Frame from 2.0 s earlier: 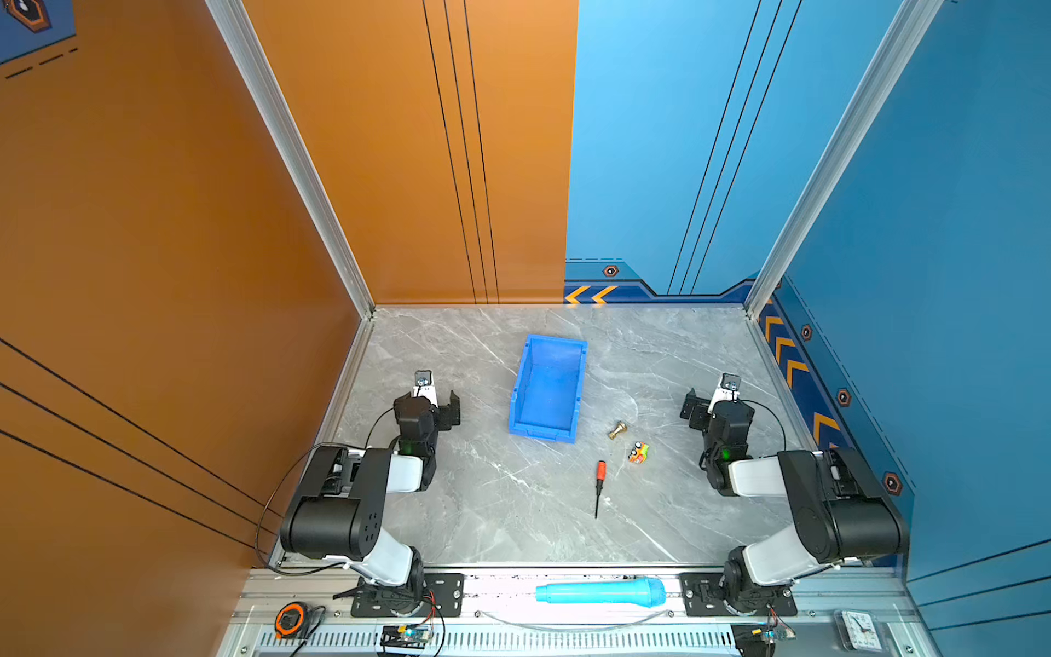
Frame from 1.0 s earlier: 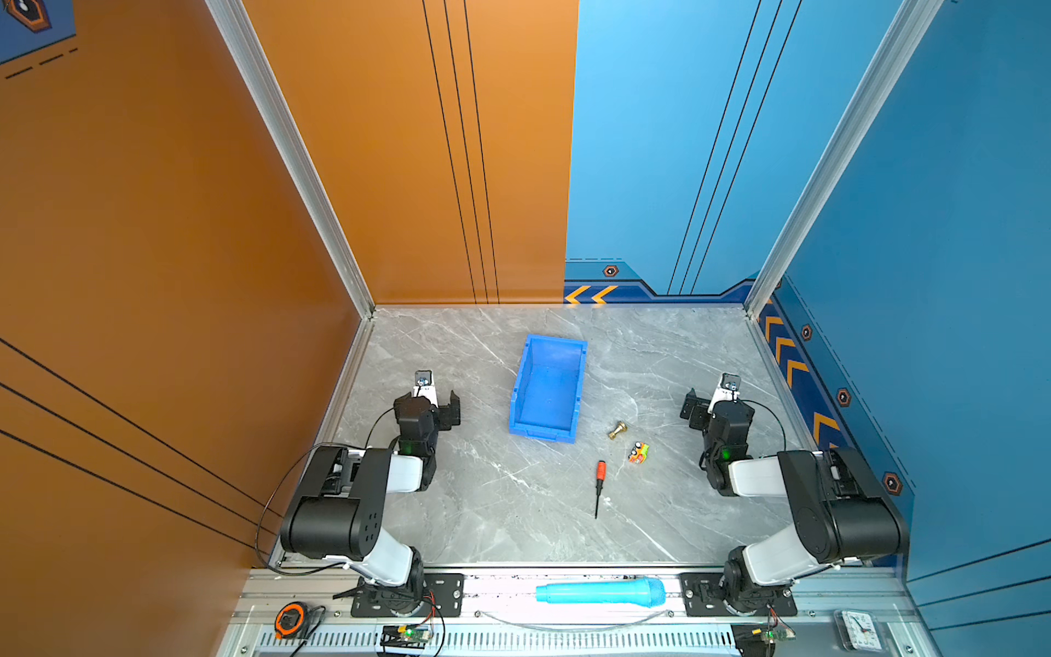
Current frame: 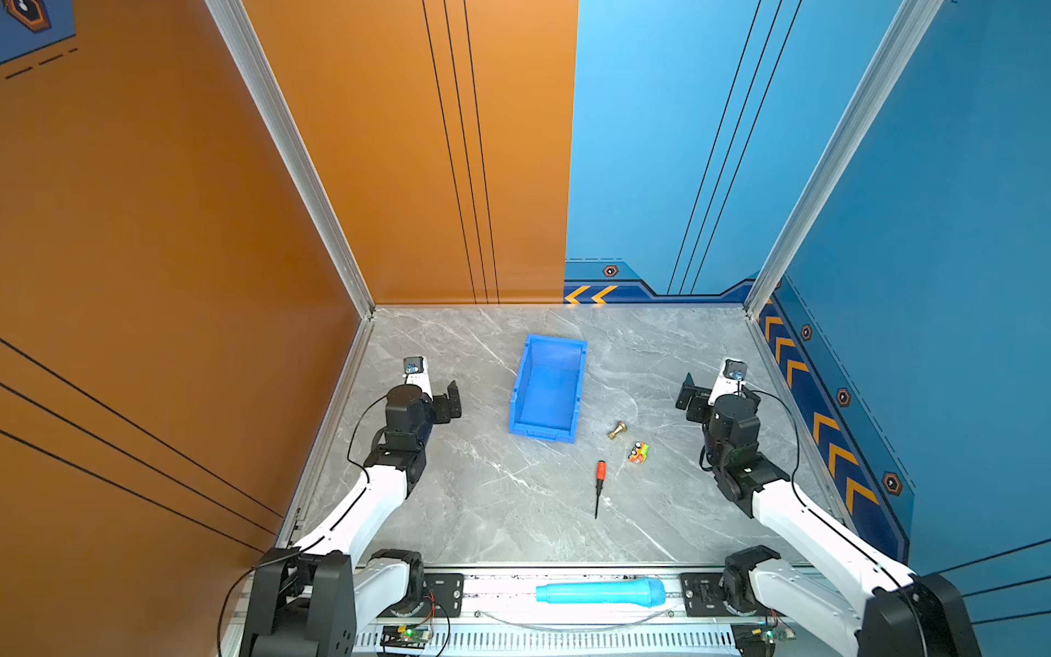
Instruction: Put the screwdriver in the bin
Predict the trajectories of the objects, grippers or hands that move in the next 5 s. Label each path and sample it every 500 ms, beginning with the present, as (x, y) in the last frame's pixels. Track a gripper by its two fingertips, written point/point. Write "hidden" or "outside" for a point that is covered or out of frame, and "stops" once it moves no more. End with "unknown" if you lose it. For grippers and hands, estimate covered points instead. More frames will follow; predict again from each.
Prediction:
red-handled screwdriver: (599, 486) (599, 486) (599, 486) (599, 486) (599, 486) (596, 486) (587, 485) (557, 429) (549, 387) (547, 390) (543, 395)
left gripper: (453, 381)/(440, 397) (519, 407)/(502, 413) (587, 425)/(571, 429) (619, 456)/(598, 457) (615, 471)/(595, 470) (604, 471)/(592, 471) (597, 470)/(584, 468) (564, 413)/(552, 413) (555, 374)/(544, 374) (554, 377)/(542, 377) (550, 382)/(538, 382)
right gripper: (688, 374)/(698, 396) (666, 405)/(678, 417) (660, 441)/(670, 457) (649, 463)/(662, 481) (647, 472)/(661, 490) (652, 471)/(665, 489) (654, 470)/(665, 486) (626, 459)/(639, 475) (599, 435)/(613, 450) (598, 422)/(608, 435) (599, 418)/(608, 433)

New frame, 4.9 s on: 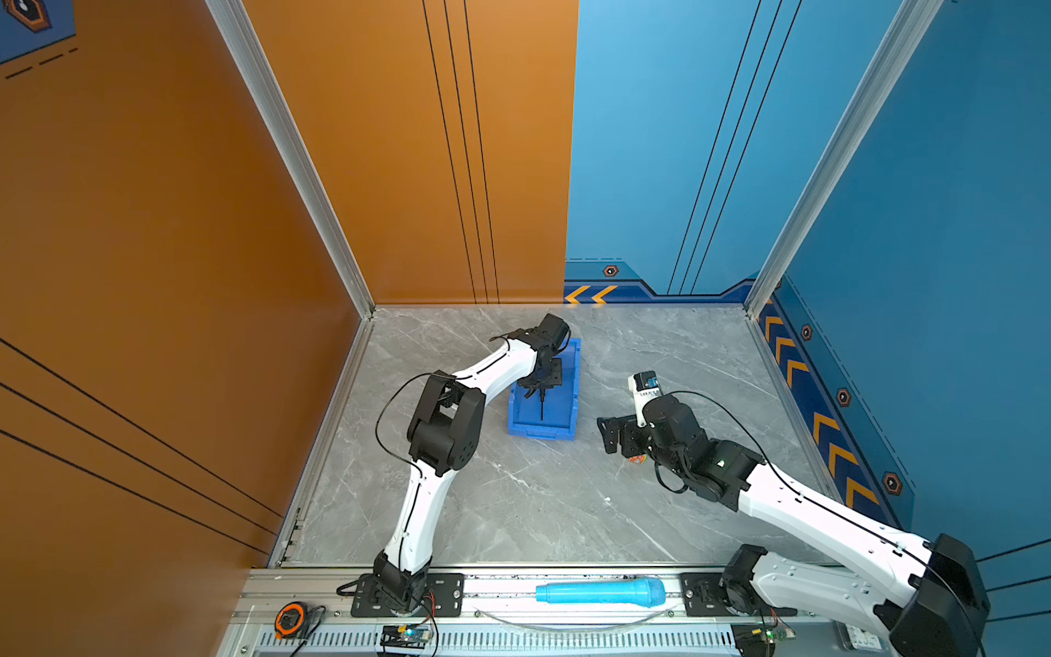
left gripper: (550, 381)/(539, 381) (547, 386)/(534, 386) (553, 388)/(532, 386) (567, 385)/(546, 384) (533, 401)/(516, 404) (491, 404)/(477, 412) (465, 418)/(452, 426) (456, 420)/(442, 427) (459, 404)/(446, 413) (458, 392)/(447, 405) (454, 390)/(443, 405)
right gripper: (598, 419)/(608, 434) (604, 414)/(614, 430) (624, 403)/(634, 420) (641, 405)/(652, 422) (668, 398)/(677, 414) (674, 403)/(682, 419) (682, 412)/(690, 428) (683, 418)/(693, 432) (679, 407)/(688, 420) (683, 389)/(691, 403) (684, 386)/(693, 404)

